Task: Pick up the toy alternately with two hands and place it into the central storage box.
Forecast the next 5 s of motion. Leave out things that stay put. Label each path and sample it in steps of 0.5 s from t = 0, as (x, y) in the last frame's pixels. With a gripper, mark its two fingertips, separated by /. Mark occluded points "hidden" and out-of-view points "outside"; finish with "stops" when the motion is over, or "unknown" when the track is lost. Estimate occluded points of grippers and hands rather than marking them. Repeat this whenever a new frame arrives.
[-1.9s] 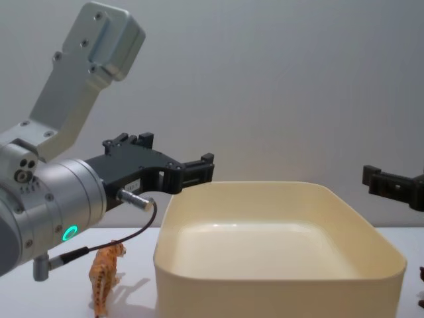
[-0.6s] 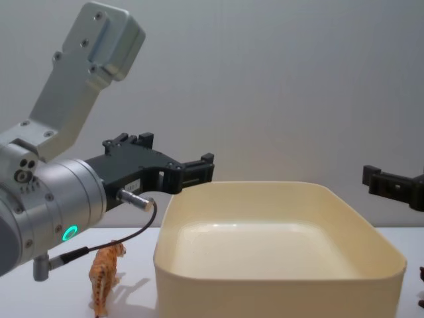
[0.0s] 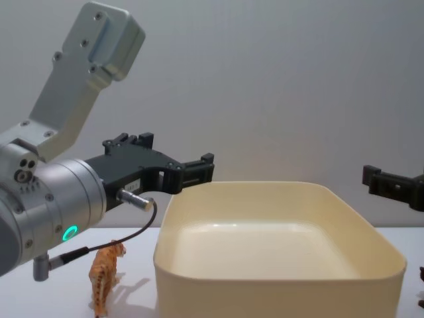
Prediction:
robot's right gripper: (365, 174)/outside (369, 175)/outside outside outside outside outside outside outside outside outside (417, 162)/outside

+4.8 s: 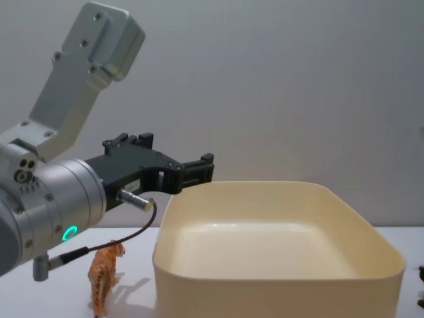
tan toy sheep: hidden hidden (320, 177) (281, 244) stops
robot's right gripper: outside (379, 168)/(393, 162) (305, 173)/(318, 168) (258, 170)/(287, 161) (289, 159)/(326, 147) (350, 155)/(388, 144) (423, 198)/outside outside outside outside (416, 299)/outside

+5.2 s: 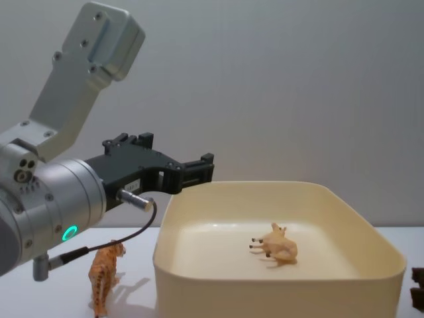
black toy animal: (421, 288) (419, 285) (421, 250) (392, 215) (364, 179) hidden hidden hidden hidden hidden hidden
robot's left gripper: (147, 146)/(203, 166) (147, 146)/(203, 166) (147, 146)/(203, 166) (147, 146)/(203, 166) (147, 146)/(203, 166) (147, 146)/(203, 166) (147, 146)/(203, 166) (145, 148)/(202, 167) (123, 168)/(180, 184) (80, 216)/(140, 227) (38, 270)/(101, 277)
robot's right gripper: (414, 298)/outside (420, 294)/outside outside (414, 190)/outside (353, 174)/(365, 166) (296, 182)/(315, 169) (298, 182)/(328, 162) (341, 174)/(373, 156) (357, 170)/(389, 152) (361, 169)/(394, 151) (362, 168)/(395, 151)

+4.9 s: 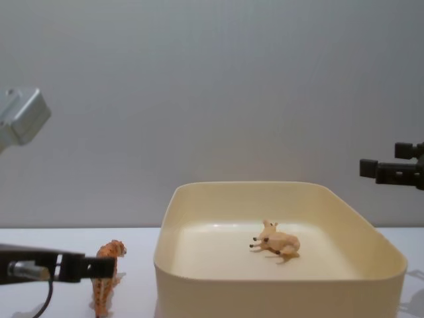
orange toy tiger: (105, 273) (105, 272) (105, 272) (105, 272) (105, 272) (107, 272) (108, 269) (104, 246) (106, 183) (135, 137) (169, 120)
robot's left gripper: (43, 262)/(106, 270) (42, 277)/(103, 282) (56, 266)/(115, 269) (62, 277)/(120, 281) (76, 269)/(128, 271) (95, 262)/(121, 263) (102, 260)/(115, 260) (98, 240)/(112, 240) (93, 177)/(106, 176) (124, 126)/(136, 125) (164, 111)/(175, 111)

